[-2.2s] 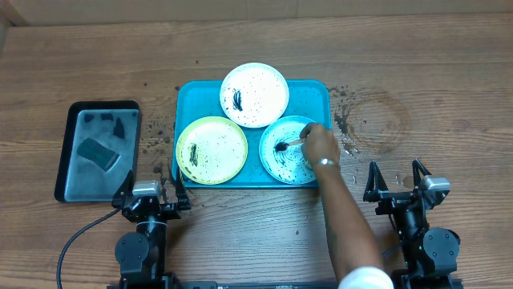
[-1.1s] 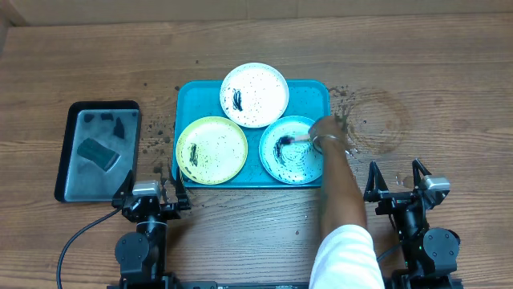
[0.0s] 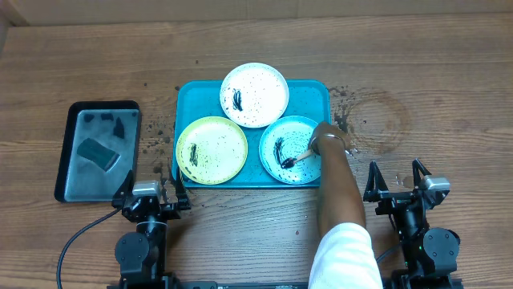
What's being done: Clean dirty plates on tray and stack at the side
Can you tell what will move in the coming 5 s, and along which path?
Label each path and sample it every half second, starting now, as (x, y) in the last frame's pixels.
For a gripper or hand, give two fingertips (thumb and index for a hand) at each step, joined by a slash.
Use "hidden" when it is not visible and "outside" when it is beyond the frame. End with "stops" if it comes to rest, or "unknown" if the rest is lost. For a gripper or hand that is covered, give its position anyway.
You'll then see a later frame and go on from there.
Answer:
small brush: (304, 156) (297, 121) (322, 128) hidden hidden hidden hidden hidden hidden hidden hidden
hand on the right: (311, 152)/(311, 144) (306, 121)/(304, 115) (346, 131)/(341, 121) outside outside outside outside outside outside outside outside

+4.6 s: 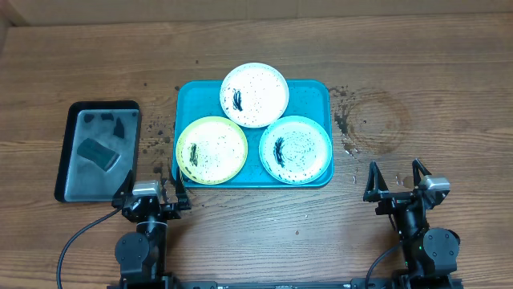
robot's left gripper: (133, 172)/(177, 168) (133, 172)/(177, 168) (133, 172)/(177, 168) (133, 172)/(177, 168) (133, 172)/(177, 168) (133, 172)/(177, 168) (133, 172)/(177, 168) (126, 156)/(178, 159) (99, 122)/(153, 128) (141, 102)/(182, 104) (56, 130)/(91, 101)
robot's right gripper: (373, 162)/(413, 161) (373, 162)/(413, 161) (373, 162)/(413, 161) (373, 163)/(413, 161) (373, 162)/(413, 161) (371, 162)/(412, 158) (382, 187)/(431, 159) (394, 158)/(441, 149) (382, 133)/(432, 123) (330, 93)/(362, 89) (337, 94)/(372, 106)

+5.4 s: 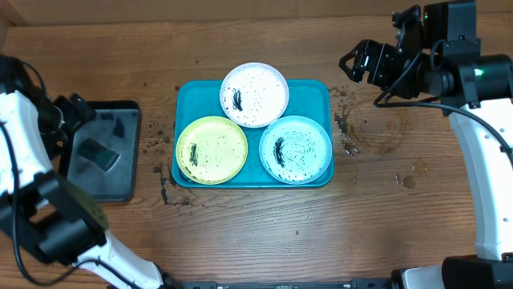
robot's left gripper: (67, 150)/(95, 121) (93, 165)/(113, 143) (106, 166)/(115, 156) (93, 168)/(118, 142) (95, 147)/(97, 146) (93, 173)/(120, 147) (112, 161)/(113, 161) (87, 159)/(113, 134) (94, 145)/(99, 141) (109, 163)/(116, 155) (88, 160)/(115, 136)
robot's right gripper: (340, 64)/(372, 75) (334, 71)/(366, 84) stops

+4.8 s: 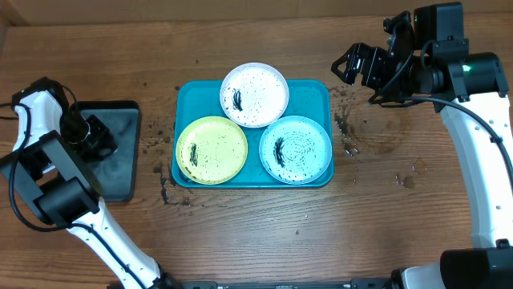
dark green sponge: (99, 149) (95, 144) (100, 142) (106, 140) (103, 133) (100, 127) (95, 125) (89, 132) (83, 138) (79, 116) (152, 120)
robot's left gripper: (103, 159)/(116, 146) (96, 150)/(101, 145) (90, 144)/(90, 143) (118, 148)/(118, 148) (101, 125)/(101, 125) (101, 110)/(101, 110) (103, 118)/(103, 117) (110, 150)/(110, 149) (103, 143)/(104, 143) (73, 126)/(73, 126) (168, 111)/(168, 111)
robot's right gripper: (333, 68)/(367, 82) (333, 68)/(367, 82) (333, 68)/(367, 82) (333, 68)/(367, 81) (333, 70)/(367, 83) (333, 71)/(367, 85) (333, 70)/(367, 84) (333, 70)/(367, 84) (333, 70)/(367, 83) (333, 65)/(366, 79) (325, 60)/(358, 74)

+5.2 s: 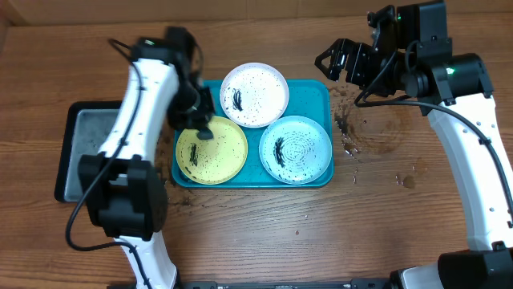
dark green sponge: (202, 128) (207, 139) (213, 150) (214, 152) (214, 152) (214, 152) (214, 152) (214, 153) (215, 153) (215, 154) (209, 149)
robot's left gripper: (205, 128)/(206, 128) (210, 152)/(222, 150) (191, 139)/(220, 131) (157, 125)/(185, 109) (155, 128)/(182, 114) (159, 127)/(187, 115) (166, 125)/(192, 117) (179, 139)/(201, 133) (200, 145)/(215, 142) (212, 154)/(220, 152) (191, 150)/(191, 150)
robot's right gripper: (317, 62)/(351, 74) (316, 63)/(350, 74) (312, 88)/(334, 93) (263, 108)/(284, 108) (238, 129)/(252, 127) (240, 139)/(253, 138) (242, 142)/(250, 141) stops

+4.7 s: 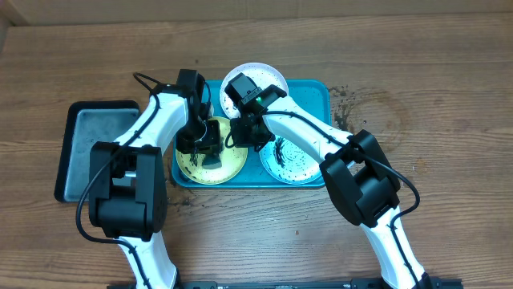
dark green sponge: (211, 152) (207, 147) (209, 145) (207, 145) (212, 146) (223, 151) (206, 148) (175, 117) (131, 109) (114, 116) (113, 116)
yellow plate: (212, 150) (210, 149) (210, 149) (211, 149) (212, 149) (217, 149) (214, 147) (215, 134) (225, 107) (210, 102) (208, 103)
robot's left gripper: (209, 151)/(209, 151) (180, 146)/(180, 146) (210, 140)/(210, 139) (189, 146)/(189, 146) (206, 149)/(206, 149) (228, 151)/(229, 151) (202, 148)/(202, 148) (177, 118)/(177, 118) (124, 101)/(124, 101) (108, 110)/(109, 110) (108, 111)/(108, 111)
robot's right gripper: (245, 143)/(246, 142) (244, 143)/(245, 143) (245, 143)/(245, 143) (245, 143)/(246, 143) (245, 144)/(246, 144) (250, 142)/(251, 142) (248, 143)/(248, 143) (248, 137)/(248, 137) (259, 91)/(259, 91) (227, 78)/(227, 78) (217, 81)/(217, 81)

